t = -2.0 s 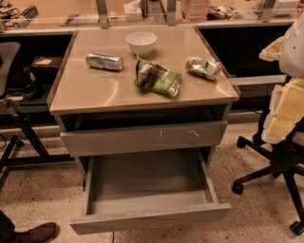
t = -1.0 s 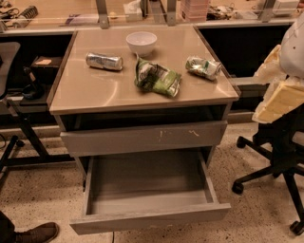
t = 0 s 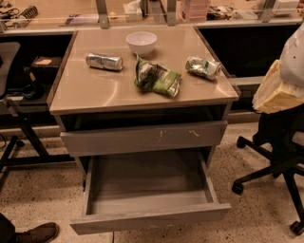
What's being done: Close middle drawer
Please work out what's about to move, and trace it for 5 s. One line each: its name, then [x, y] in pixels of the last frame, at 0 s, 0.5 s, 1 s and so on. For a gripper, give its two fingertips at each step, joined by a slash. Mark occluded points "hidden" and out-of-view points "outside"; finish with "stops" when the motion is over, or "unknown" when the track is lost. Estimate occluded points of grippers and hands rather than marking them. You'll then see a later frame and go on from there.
robot gripper: [257, 108]/[254, 101] [255, 145]/[253, 137] [252, 184]/[250, 175] [246, 211]/[245, 202] [236, 230]/[235, 225] [227, 241]/[227, 241] [223, 241]/[223, 241] [213, 241]/[213, 241] [199, 241]/[201, 239] [190, 239]/[192, 232] [185, 228]/[186, 222]

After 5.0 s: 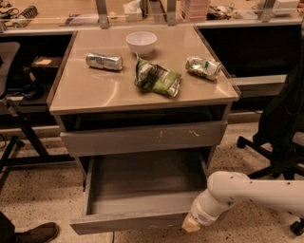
gray wooden drawer: [148, 188] [148, 187] [148, 185] [147, 182] [147, 175] [147, 174] [147, 173] [147, 173] [147, 173] [147, 172] [146, 169]
robot gripper: [185, 228]/[186, 222] [184, 227]/[186, 220] [183, 225]/[185, 218] [182, 228]/[186, 213] [179, 241]/[189, 203] [179, 239]/[188, 204] [181, 232]/[186, 210] [181, 222]/[183, 215] [177, 214]/[180, 208] [175, 207]/[177, 202] [175, 205]/[177, 199]

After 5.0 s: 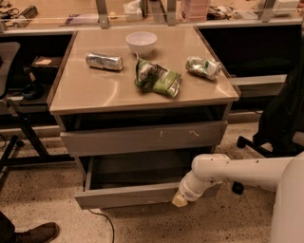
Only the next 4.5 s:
gray wooden drawer: [146, 169] [146, 169] [145, 161] [145, 161] [145, 161] [145, 161] [145, 161] [145, 161] [145, 161] [145, 154]
robot gripper: [175, 205]/[177, 199] [173, 212]/[179, 194] [171, 222]/[181, 185] [171, 220]/[180, 187] [171, 210]/[177, 193] [169, 200]/[172, 194] [163, 189]/[165, 184] [164, 189]/[166, 184] [164, 189]/[166, 183] [161, 202]/[169, 174]

